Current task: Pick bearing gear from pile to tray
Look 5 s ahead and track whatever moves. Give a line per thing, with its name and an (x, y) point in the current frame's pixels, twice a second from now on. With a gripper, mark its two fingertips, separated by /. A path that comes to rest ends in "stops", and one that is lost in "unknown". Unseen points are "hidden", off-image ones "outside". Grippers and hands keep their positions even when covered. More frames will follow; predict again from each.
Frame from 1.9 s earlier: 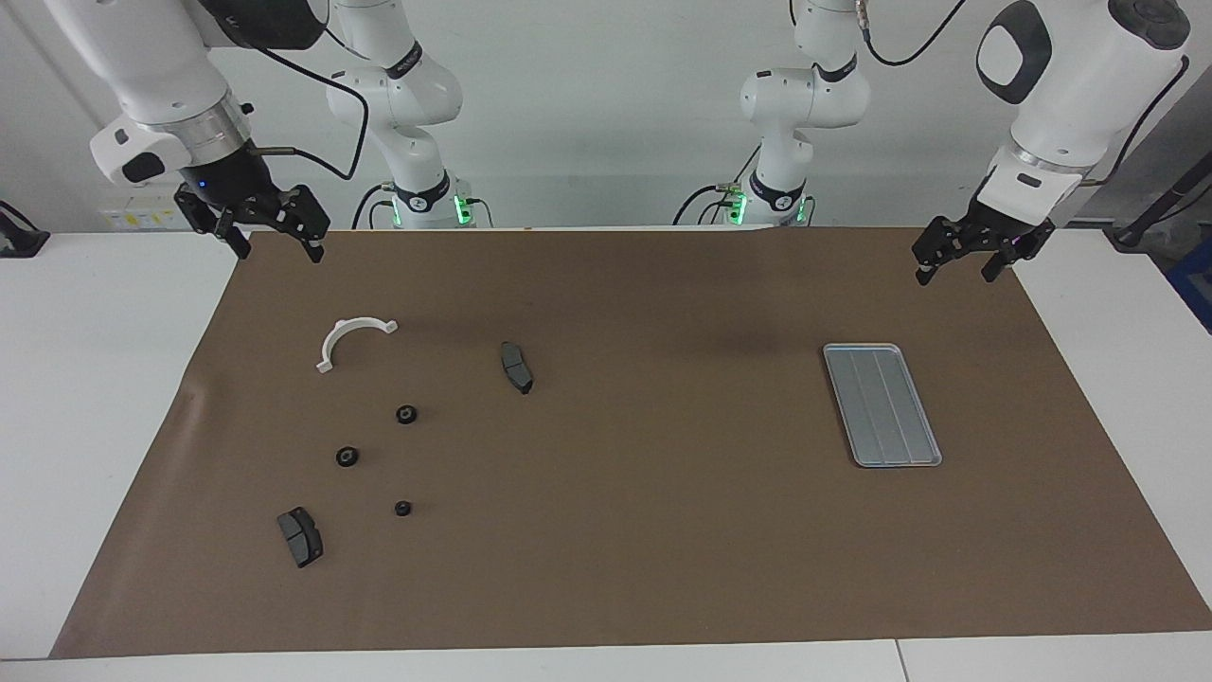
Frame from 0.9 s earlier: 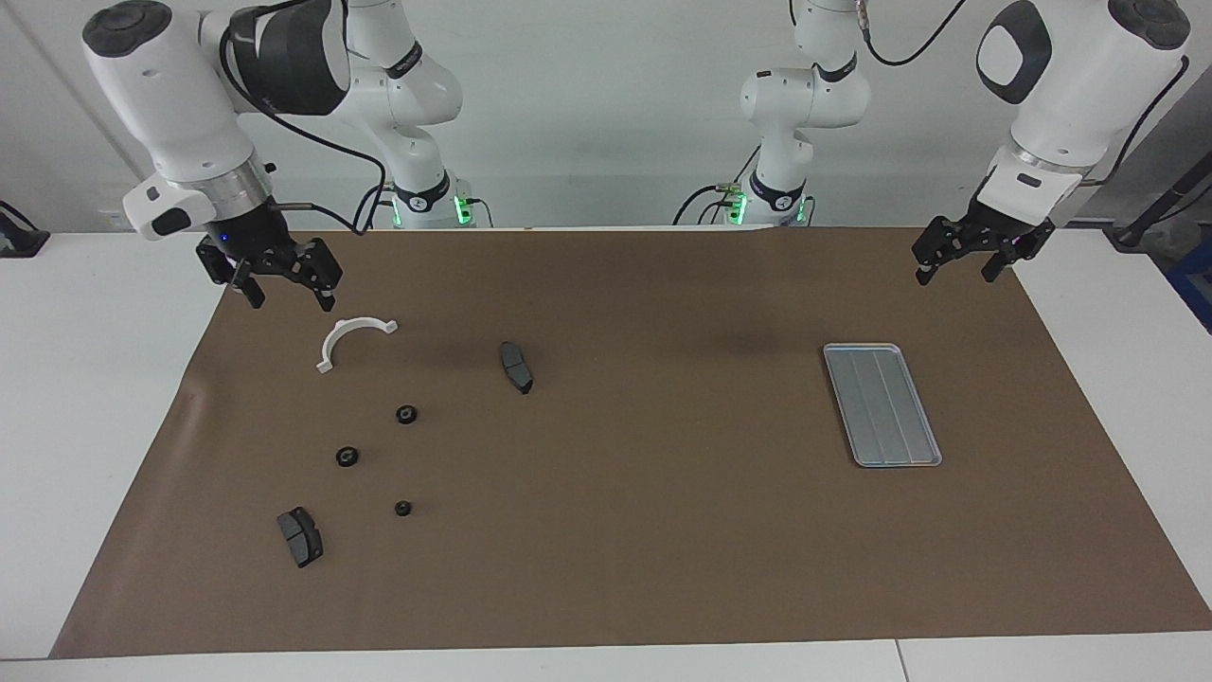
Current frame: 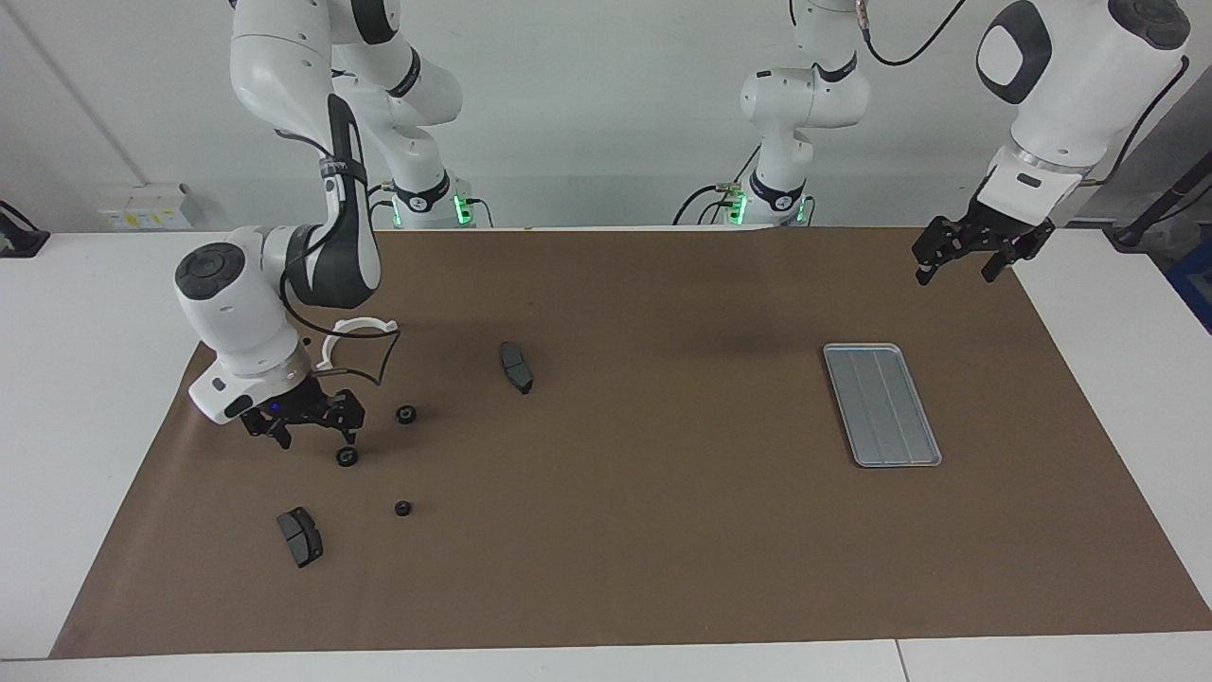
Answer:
black bearing gear: (347, 457) (347, 457) (347, 457) (347, 457) (358, 453) (442, 429) (548, 404) (615, 393) stops
robot's left gripper: (926, 279)/(988, 276) (926, 279)/(988, 276) (916, 279)/(978, 277) (916, 279)/(982, 282) (924, 279)/(990, 282) (943, 282)/(1008, 283) (942, 284)/(1008, 285) (893, 288)/(957, 293) (842, 298)/(903, 299) (809, 327)/(866, 325) (730, 371)/(785, 364)
robot's right gripper: (289, 444)/(349, 440) (308, 452)/(364, 447) (321, 456)/(362, 452) (332, 456)/(358, 454) (336, 454)/(356, 452) (408, 425)/(430, 426) (539, 406)/(559, 409) (631, 381)/(649, 384) (612, 400)/(629, 403) (595, 392)/(636, 399) (500, 399)/(554, 406)

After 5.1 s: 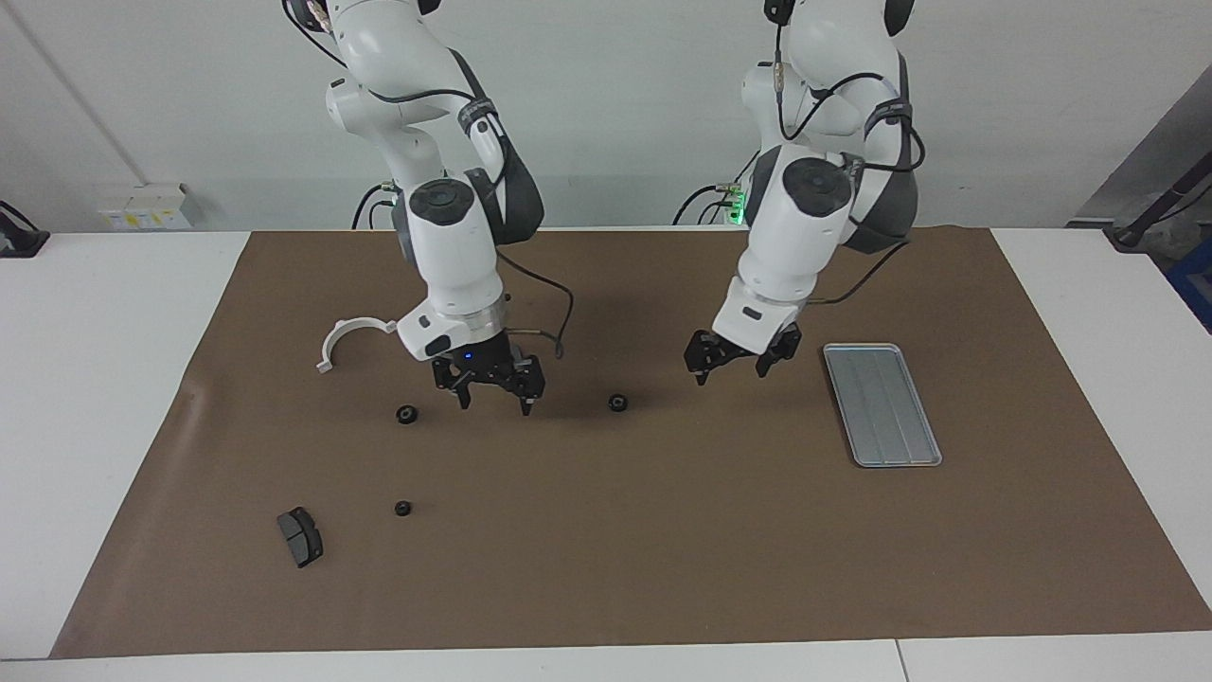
black bearing gear: (617, 402) (617, 402) (617, 402) (617, 402) (617, 402) (617, 402) (617, 402) (634, 413) (729, 436) (840, 423) (870, 415)
robot's left gripper: (699, 382)/(755, 374) (621, 400)/(674, 392) (605, 415)/(657, 408) (591, 409)/(640, 404) (594, 413)/(639, 407) (601, 415)/(638, 410) (610, 415)/(630, 412) (616, 417)/(631, 415) (726, 449)/(741, 445) (864, 434)/(880, 434) (864, 427)/(885, 428)
robot's right gripper: (464, 407)/(520, 412) (377, 437)/(437, 437) (378, 470)/(437, 471) (368, 477)/(426, 479) (370, 502)/(428, 501) (371, 514)/(424, 513) (365, 516)/(410, 517) (374, 512)/(417, 512) (380, 511)/(416, 511) (388, 512)/(413, 511) (392, 512)/(406, 512)

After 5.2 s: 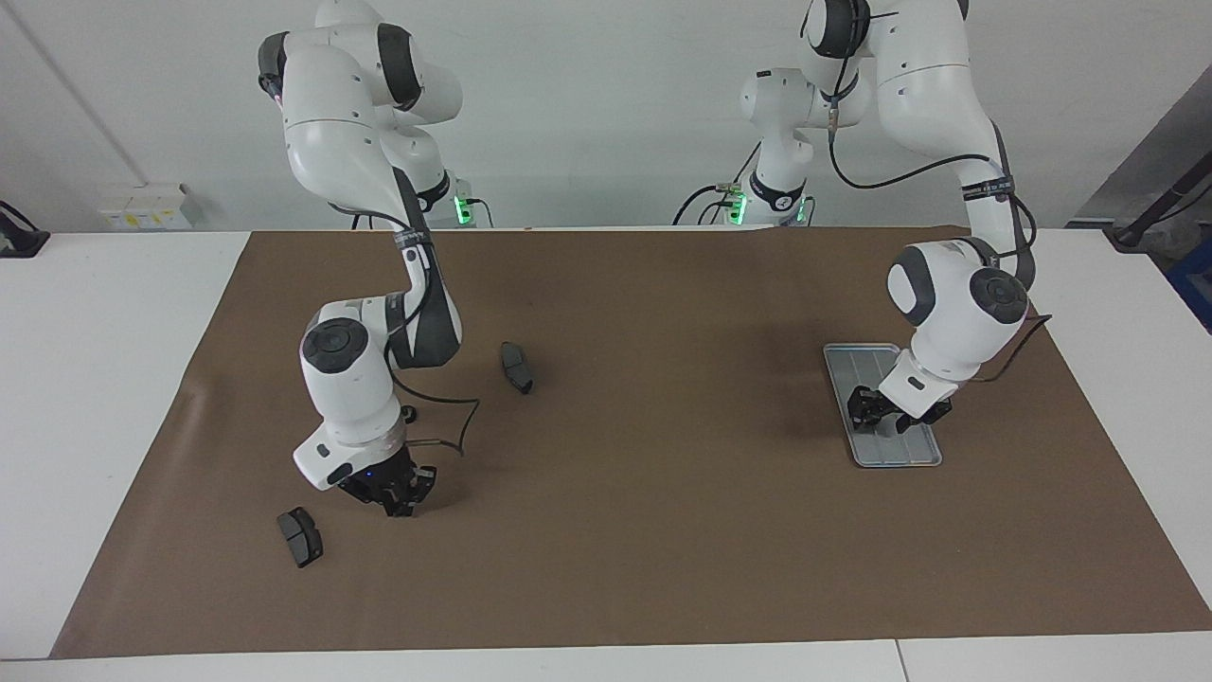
small black bearing gear: (400, 508) (473, 458) (579, 415) (617, 400) (631, 394) stops
robot's left gripper: (859, 427)/(898, 429) (802, 416)/(854, 414) (708, 388)/(761, 379) (760, 402)/(809, 388) (757, 402)/(804, 388) (680, 403)/(723, 390) (622, 404)/(660, 395) (615, 401)/(649, 395) (617, 400)/(644, 395) (624, 399)/(638, 396) (628, 401)/(640, 398)
robot's right gripper: (392, 511)/(407, 511) (468, 460)/(482, 461) (569, 419)/(583, 421) (609, 404)/(622, 406) (615, 394)/(638, 398) (557, 387)/(608, 398) (438, 408)/(495, 413) (383, 423)/(442, 420) (375, 425)/(429, 417) (381, 421)/(425, 414) (385, 416)/(425, 410)

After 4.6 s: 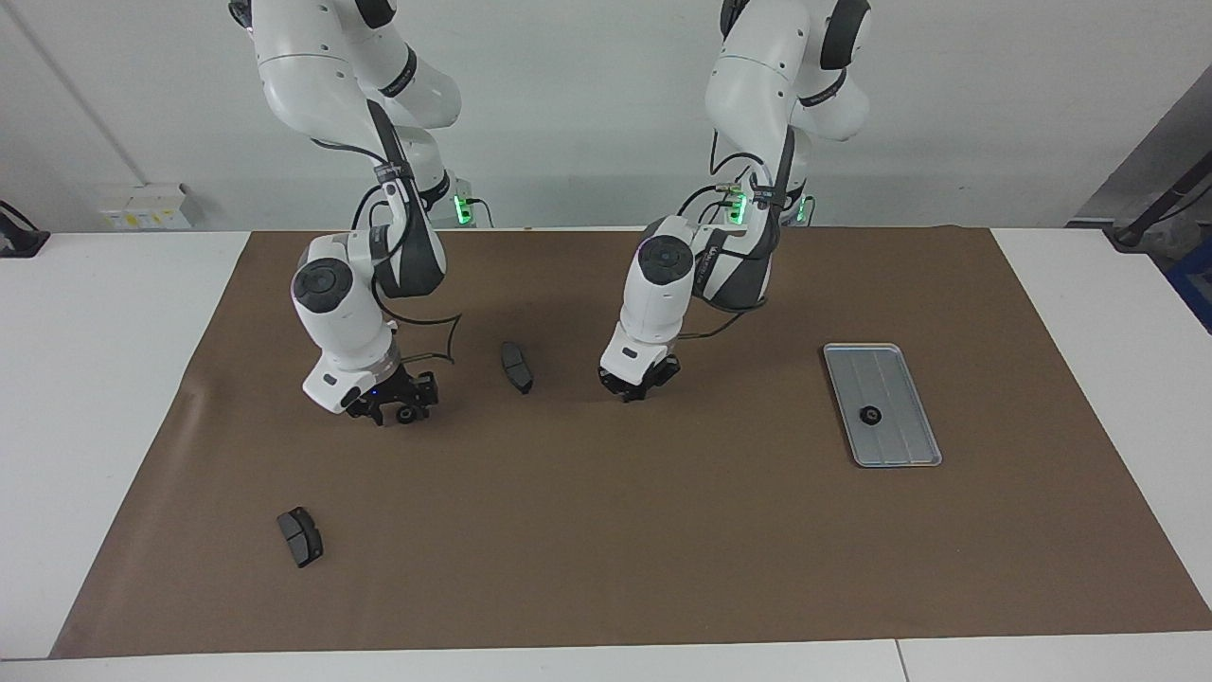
small black bearing gear: (631, 394) (636, 400) (729, 424) (810, 402) (879, 383) stops
black bearing gear: (405, 413) (405, 413) (405, 413) (405, 413) (405, 413) (411, 412) (462, 402) (562, 392) (615, 396) (625, 400) (625, 400)
robot's left gripper: (624, 399)/(638, 397) (632, 403)/(644, 401) (732, 427)/(745, 424) (838, 405)/(851, 407) (876, 384)/(890, 389) (863, 371)/(911, 388) (785, 364)/(838, 369) (769, 364)/(821, 366) (757, 368)/(809, 368) (715, 382)/(757, 374) (646, 409)/(684, 400)
robot's right gripper: (381, 421)/(424, 414) (385, 416)/(426, 409) (385, 413)/(425, 406) (384, 416)/(425, 409) (391, 414)/(416, 410) (396, 414)/(415, 412) (456, 398)/(476, 400) (557, 390)/(575, 393) (619, 395)/(636, 398) (596, 394)/(639, 402) (488, 400)/(543, 411)

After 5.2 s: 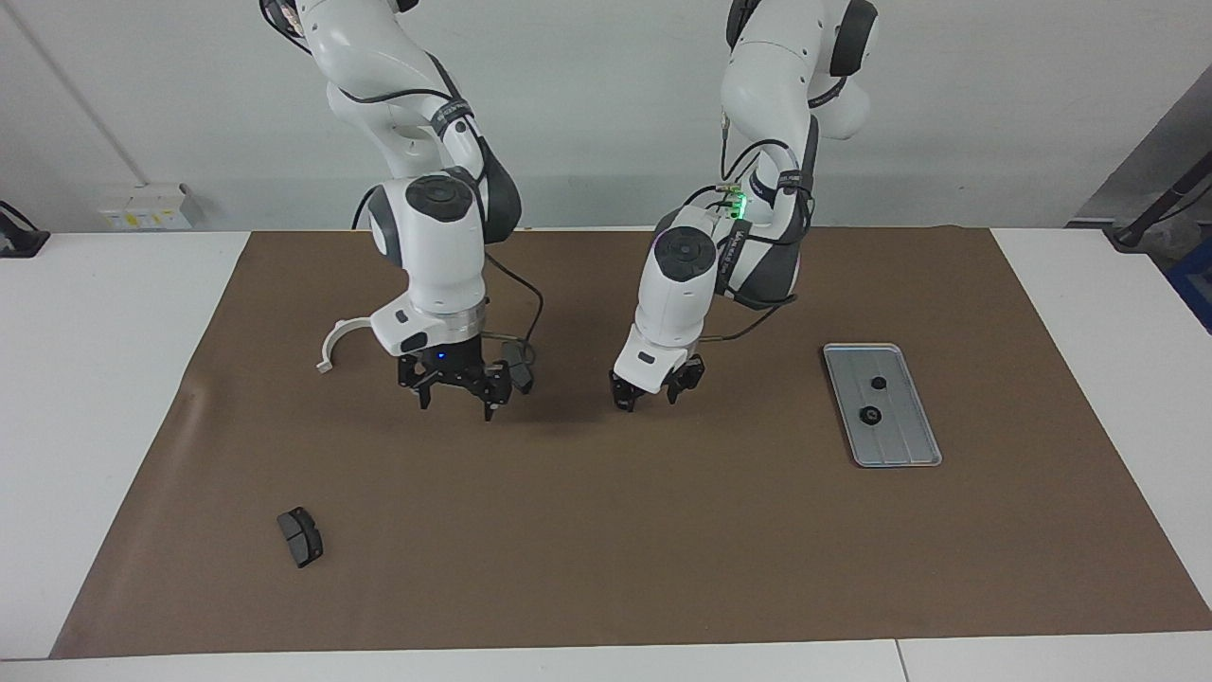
black bearing gear: (625, 400) (625, 400) (625, 400) (625, 400) (625, 400) (648, 419) (767, 438) (865, 417) (892, 422) stops
robot's left gripper: (629, 408)/(668, 400) (618, 406)/(655, 400) (605, 406)/(641, 401) (609, 407)/(641, 403) (612, 407)/(631, 404) (638, 422)/(656, 418) (767, 443)/(786, 438) (869, 419)/(888, 419) (889, 423)/(910, 424) (895, 397)/(951, 403) (929, 299)/(992, 307)
robot's right gripper: (424, 406)/(482, 417) (337, 394)/(399, 403) (258, 315)/(324, 322) (219, 257)/(288, 264) (226, 261)/(295, 268) (233, 260)/(302, 267) (242, 259)/(310, 264) stops

